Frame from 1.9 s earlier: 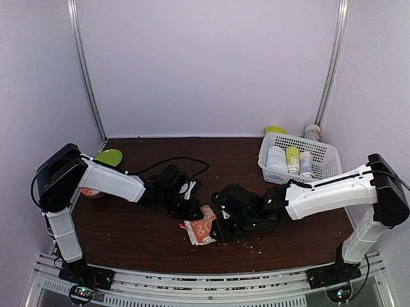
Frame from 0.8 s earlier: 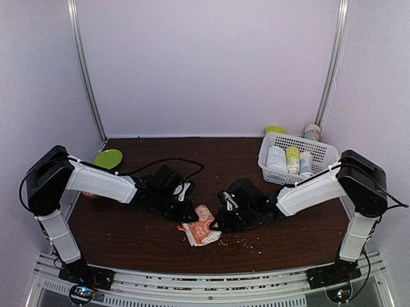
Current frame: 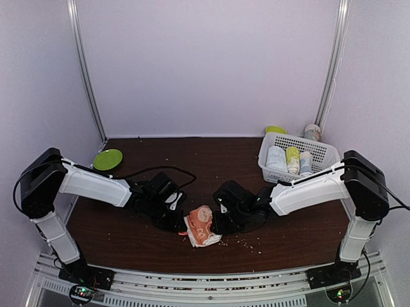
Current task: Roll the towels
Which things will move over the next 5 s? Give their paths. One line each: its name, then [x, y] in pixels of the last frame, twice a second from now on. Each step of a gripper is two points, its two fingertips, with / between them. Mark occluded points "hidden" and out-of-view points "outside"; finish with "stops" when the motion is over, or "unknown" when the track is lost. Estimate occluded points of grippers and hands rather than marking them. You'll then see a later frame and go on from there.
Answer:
robot's left gripper: [184, 230]/[186, 230] [188, 229]/[188, 229] [189, 228]/[189, 228] [189, 228]/[189, 228] [189, 228]/[189, 228] [189, 228]/[189, 228] [180, 225]/[183, 225] [196, 212]/[197, 212] [197, 220]/[197, 220] stops
robot's right gripper: [211, 230]/[213, 230] [210, 231]/[219, 230] [219, 221]/[229, 222] [220, 223]/[229, 224] [210, 225]/[220, 226] [202, 227]/[211, 228] [201, 229]/[210, 229] [201, 229]/[210, 229] [204, 229]/[214, 229] [193, 240]/[200, 238] [199, 239]/[209, 236]

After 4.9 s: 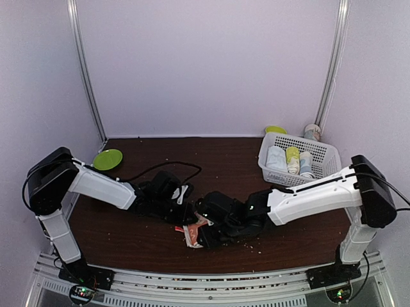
orange patterned towel: [200, 229] [200, 228] [197, 230] [190, 232] [187, 233] [185, 233] [183, 235] [183, 235] stops
robot's left gripper: [195, 222]/[196, 222] [195, 221]/[195, 221] [192, 223]/[192, 223] [186, 224]/[189, 224] [171, 227]/[178, 228] [167, 235]/[168, 235] [172, 235]/[172, 235] [173, 236]/[173, 236] [164, 237]/[164, 237] [172, 220]/[172, 220] [176, 226]/[177, 226]
robot's right gripper: [198, 241]/[208, 237] [224, 224]/[233, 225] [206, 226]/[214, 228] [197, 230]/[204, 231] [196, 230]/[204, 231] [194, 231]/[202, 231] [190, 235]/[198, 235] [187, 233]/[196, 233] [183, 232]/[192, 232] [182, 232]/[192, 232] [186, 233]/[196, 233]

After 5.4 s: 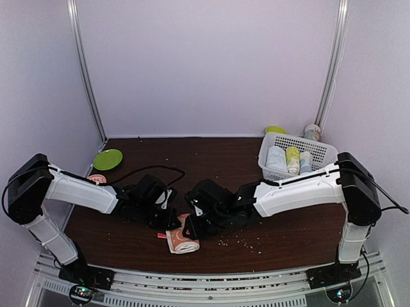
orange patterned towel: [183, 234] [183, 235] [184, 233] [185, 234] [186, 234] [198, 233] [232, 229] [228, 232] [229, 232] [253, 201] [305, 159]
robot's left gripper: [179, 225]/[179, 225] [178, 227]/[178, 227] [179, 226]/[179, 226] [179, 226]/[179, 226] [182, 227]/[182, 227] [166, 232]/[173, 232] [159, 230]/[168, 230] [159, 230]/[168, 231] [163, 230]/[171, 231] [163, 230]/[171, 231] [168, 222]/[176, 223]
robot's right gripper: [183, 234]/[192, 233] [180, 245]/[186, 243] [192, 231]/[205, 231] [186, 229]/[196, 234] [184, 233]/[187, 235] [203, 231]/[205, 231] [236, 225]/[238, 224] [231, 229]/[233, 228] [230, 230]/[232, 229] [251, 203]/[253, 202] [309, 152]/[311, 152]

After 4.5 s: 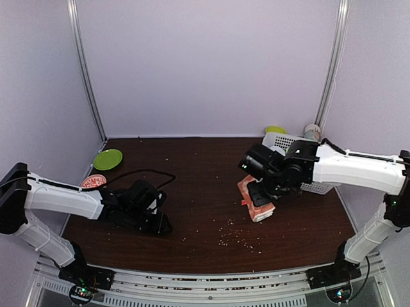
orange patterned towel: [256, 198] [310, 155] [325, 154] [322, 159] [319, 164] stops
robot's left gripper: [164, 229]/[172, 230] [168, 222]/[176, 223] [169, 224]/[177, 226] [175, 220]/[183, 222] [176, 220]/[183, 222] [175, 220]/[183, 223] [173, 222]/[181, 225] stops
robot's right gripper: [258, 196]/[260, 195] [313, 150]/[315, 150] [326, 147]/[328, 147] [320, 158]/[322, 158] [321, 161]/[323, 161] [322, 162]/[324, 162] [323, 164]/[324, 164] [319, 169]/[325, 168] [322, 157]/[333, 157] [324, 156]/[331, 158] [320, 154]/[327, 156]

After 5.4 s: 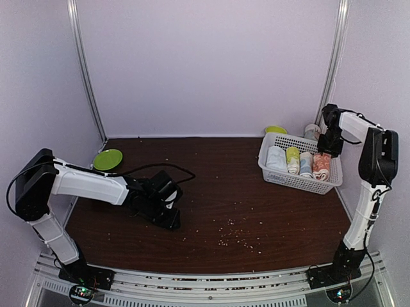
robot's left gripper: [172, 224]/[179, 226] [172, 223]/[180, 225] [171, 222]/[179, 225] [171, 223]/[178, 225] [171, 223]/[178, 225] [171, 223]/[178, 226] [170, 221]/[177, 223] [164, 211]/[172, 213] [155, 199]/[163, 200] [155, 201]/[164, 202] [156, 203]/[165, 205]
robot's right gripper: [323, 154]/[331, 156] [320, 167]/[331, 170] [321, 173]/[332, 175] [322, 156]/[332, 160] [331, 167]/[335, 168] [324, 168]/[329, 169] [333, 150]/[342, 154] [329, 160]/[337, 163] [329, 170]/[336, 174] [329, 171]/[335, 174] [329, 165]/[335, 169]

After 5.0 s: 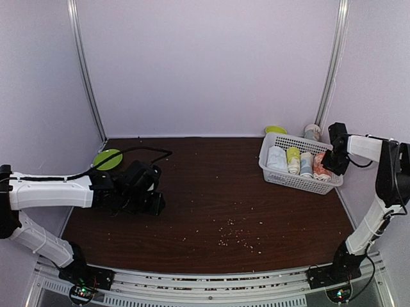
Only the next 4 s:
robot's left gripper: [156, 203]/[165, 205] [158, 205]/[166, 206] [159, 205]/[168, 206] [159, 205]/[167, 206] [149, 192]/[160, 193] [121, 165]/[144, 163] [107, 157]/[127, 148] [79, 147]/[103, 145] [78, 164]/[103, 162]
robot's right gripper: [328, 168]/[334, 171] [329, 151]/[336, 155] [323, 157]/[329, 161] [320, 154]/[328, 158] [322, 118]/[333, 125] [316, 138]/[329, 142] [307, 145]/[330, 154] [314, 120]/[342, 126] [328, 148]/[350, 159]

